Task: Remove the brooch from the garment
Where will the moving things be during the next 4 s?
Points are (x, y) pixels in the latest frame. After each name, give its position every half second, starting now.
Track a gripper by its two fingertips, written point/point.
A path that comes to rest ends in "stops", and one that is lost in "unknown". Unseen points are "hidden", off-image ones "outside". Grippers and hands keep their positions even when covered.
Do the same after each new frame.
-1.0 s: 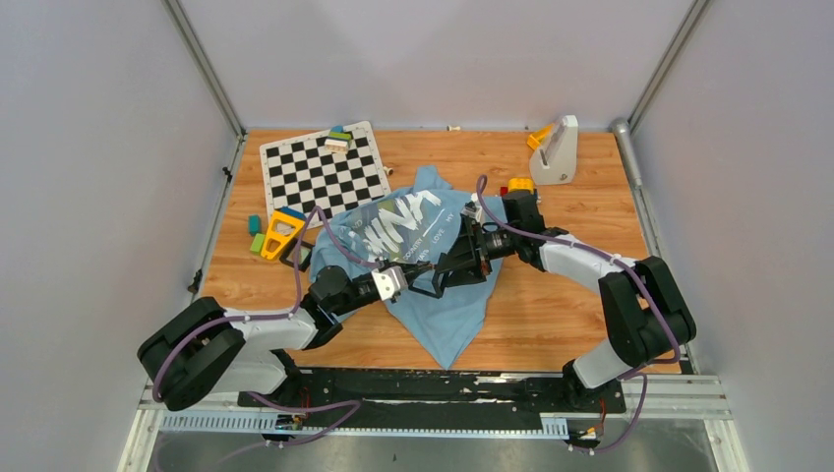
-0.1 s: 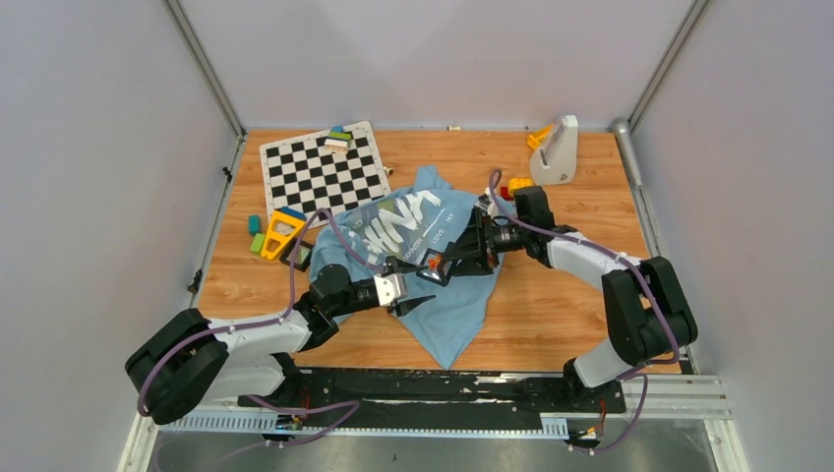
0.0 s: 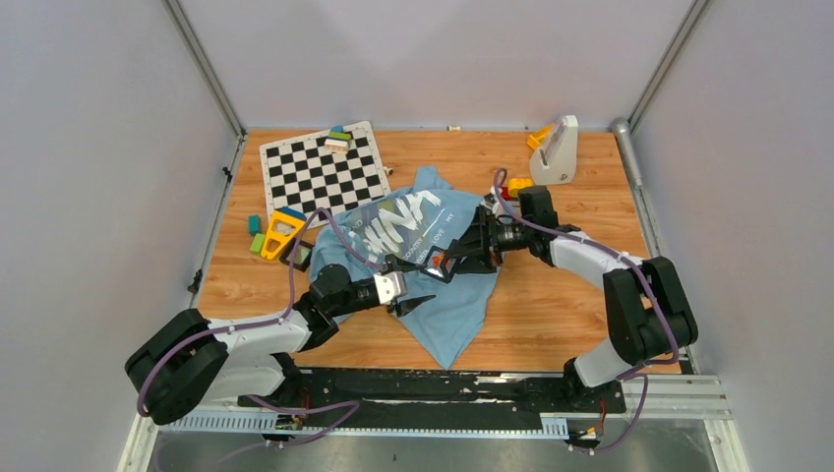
black square brooch with red centre: (439, 263) (483, 267) (527, 270) (539, 271) stops
robot's left gripper: (428, 267)/(435, 294) (422, 260)/(435, 288) (415, 250)/(433, 278) (404, 242)/(430, 267) (369, 229)/(400, 242) (288, 213)/(326, 212) (273, 227)/(307, 224) stops
robot's right gripper: (448, 253)/(456, 267) (497, 253)/(505, 271) (533, 258)/(540, 280) (547, 248)/(558, 277) (541, 227)/(564, 247) (554, 210)/(587, 222) (563, 229)/(598, 238) (543, 231)/(579, 236) (544, 230)/(580, 234)

